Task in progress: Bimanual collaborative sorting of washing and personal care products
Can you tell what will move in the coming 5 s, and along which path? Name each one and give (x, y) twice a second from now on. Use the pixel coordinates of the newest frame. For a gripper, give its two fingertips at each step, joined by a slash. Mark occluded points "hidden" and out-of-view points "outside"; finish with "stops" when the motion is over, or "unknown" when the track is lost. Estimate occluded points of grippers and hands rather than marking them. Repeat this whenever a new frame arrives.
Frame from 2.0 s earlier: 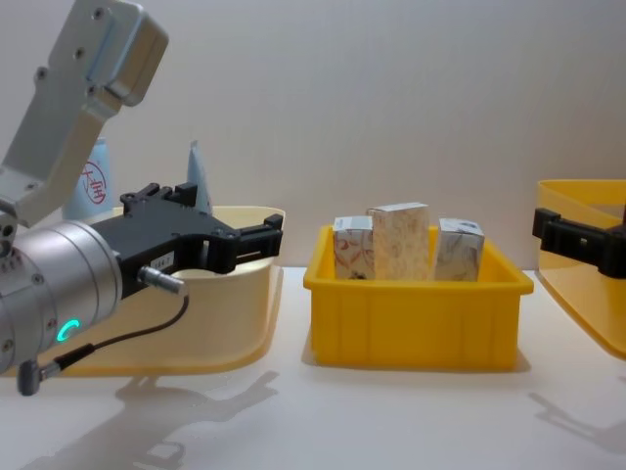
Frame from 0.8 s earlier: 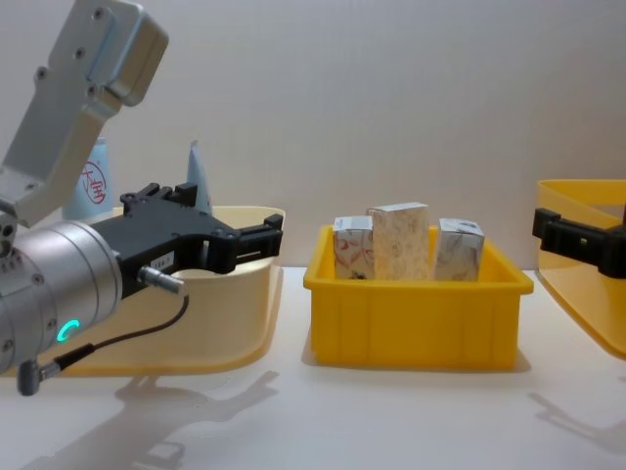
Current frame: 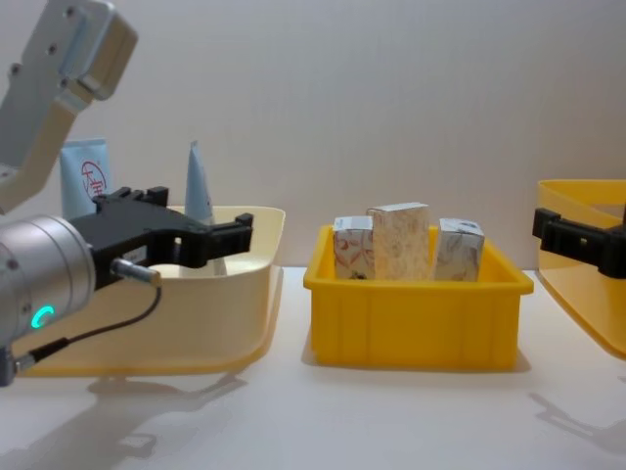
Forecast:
blue and white cosmetic tube: (203, 238) (203, 238) (203, 238) (203, 238) (203, 238) (207, 235) (213, 233) (209, 206) (209, 141) (247, 112) (314, 99)
left gripper: (161, 200)/(246, 232) (138, 203)/(222, 222) (154, 200)/(236, 216) (170, 198)/(250, 210) (178, 196)/(255, 205) (198, 198)/(242, 202) (213, 199)/(230, 201) (206, 171)/(224, 173) (203, 108)/(222, 108) (238, 75)/(258, 72) (302, 62)/(324, 56)

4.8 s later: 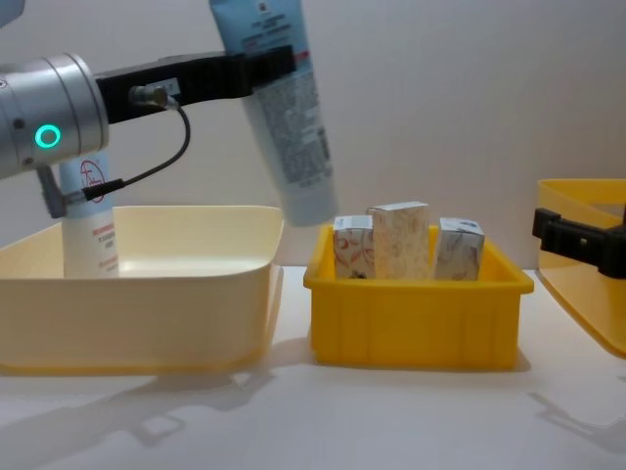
blue and white cosmetic tube: (283, 101) (360, 97) (387, 100) (409, 102) (414, 103) (414, 103) (415, 103) (415, 103) (414, 103) (411, 106) (408, 109)
left gripper: (272, 64)/(292, 59) (347, 60)/(372, 53) (373, 61)/(398, 54) (394, 63)/(421, 56) stops
right gripper: (539, 223)/(624, 213) (539, 223)/(624, 213) (531, 218)/(615, 209) (521, 209)/(601, 202) (502, 181)/(566, 181) (462, 142)/(510, 143) (444, 131)/(496, 133) (437, 141)/(504, 142) (418, 160)/(485, 151) (401, 168)/(462, 158) (384, 175)/(438, 165)

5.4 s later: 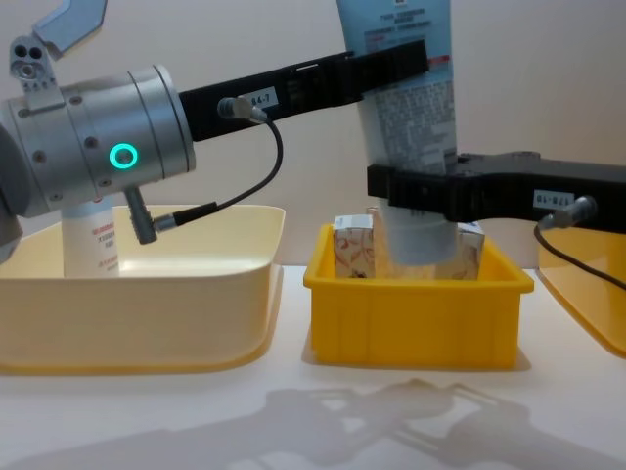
blue and white cosmetic tube: (406, 111) (406, 113) (442, 110) (532, 90) (597, 67) hidden hidden hidden hidden hidden hidden
left gripper: (399, 63)/(425, 56) (385, 65)/(443, 52) (378, 66)/(453, 50) stops
right gripper: (371, 181)/(420, 170) (374, 182)/(421, 172) (411, 179)/(458, 169) (499, 159)/(550, 151) (561, 137)/(616, 131) outside outside outside outside outside outside

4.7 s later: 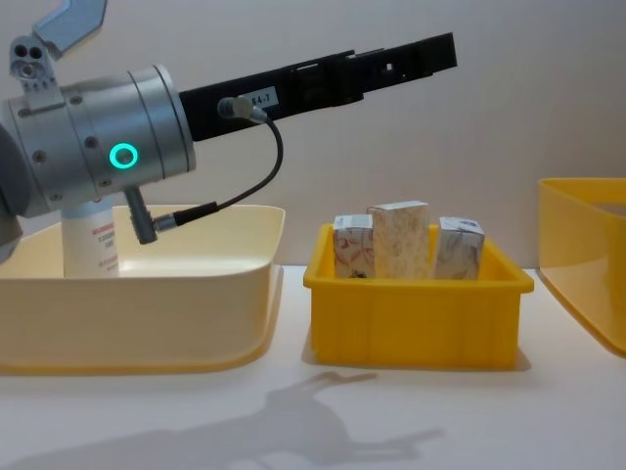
left gripper: (378, 66)/(453, 50) (378, 66)/(453, 50) (368, 80)/(443, 70) (353, 105)/(428, 104) (319, 141)/(395, 152) (270, 174)/(350, 197) (220, 192)/(304, 224) (196, 196)/(282, 233) (190, 196)/(276, 234) stops
right gripper: outside outside outside (583, 152)/(624, 153) (557, 192)/(624, 187) (539, 221)/(624, 212) (539, 223)/(624, 213) (526, 219)/(613, 209) (504, 211)/(592, 201) (474, 218)/(558, 209) (444, 227)/(525, 220)

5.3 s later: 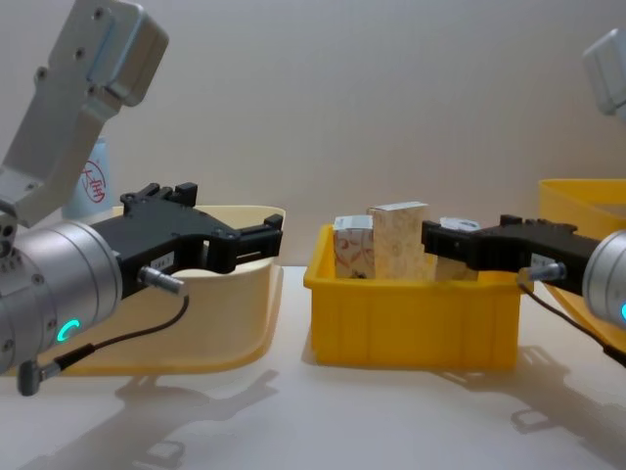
white carton with gray pattern: (455, 274) (455, 274) (452, 275) (449, 276) (448, 267) (453, 222) (489, 143) (560, 65) (614, 37) hidden hidden
right gripper: (426, 235)/(505, 227) (420, 248)/(499, 238) (422, 248)/(491, 240) (425, 248)/(483, 241) (429, 239)/(478, 234) (434, 193)/(484, 188) (472, 112)/(522, 109) (549, 29)/(585, 28) (611, 0)/(624, 0) outside outside

